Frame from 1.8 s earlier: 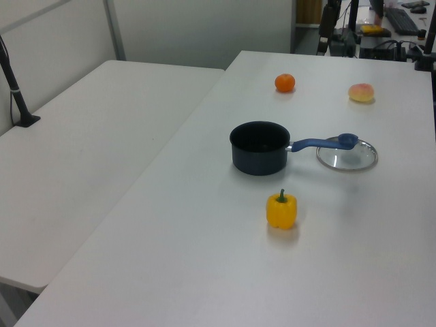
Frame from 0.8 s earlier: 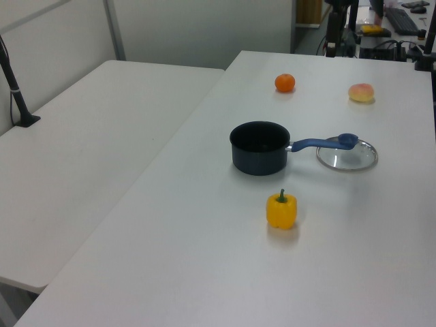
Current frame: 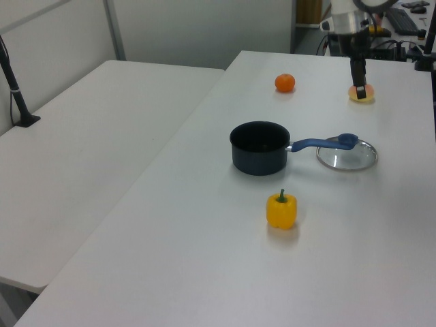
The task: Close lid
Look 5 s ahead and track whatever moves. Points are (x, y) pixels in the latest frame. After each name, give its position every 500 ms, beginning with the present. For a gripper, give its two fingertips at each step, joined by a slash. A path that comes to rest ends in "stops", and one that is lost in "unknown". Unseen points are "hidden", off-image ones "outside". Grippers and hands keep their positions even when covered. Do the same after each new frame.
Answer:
glass lid with blue knob: (347, 153) (347, 153) (347, 153) (347, 153) (347, 153) (348, 152) (350, 138) (344, 111) (322, 96) (292, 110) (272, 123)
gripper: (363, 86)/(362, 99) (364, 114)/(364, 128) (352, 124)/(352, 138) (349, 130)/(349, 144) (345, 134)/(347, 148) (345, 137)/(346, 148) (350, 127)/(351, 138) (346, 88)/(347, 97) (322, 75)/(319, 85) (293, 95)/(285, 105) (276, 106)/(266, 116)

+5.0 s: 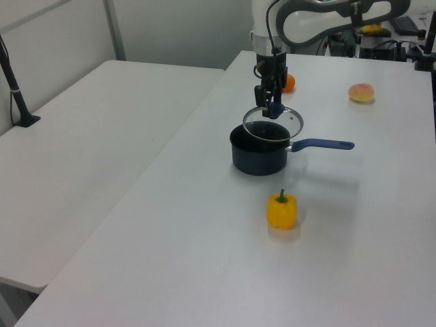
glass lid with blue knob: (273, 123) (264, 127) (261, 131) (261, 133) stops
gripper: (277, 106)/(267, 116) (267, 110)/(256, 120) (266, 114)/(255, 123) (265, 117)/(254, 127) (264, 118)/(254, 128) (264, 118)/(253, 128) (266, 121)/(252, 131) (268, 115)/(251, 128) (301, 66)/(284, 76) (357, 31)/(343, 41) (334, 42)/(328, 53)

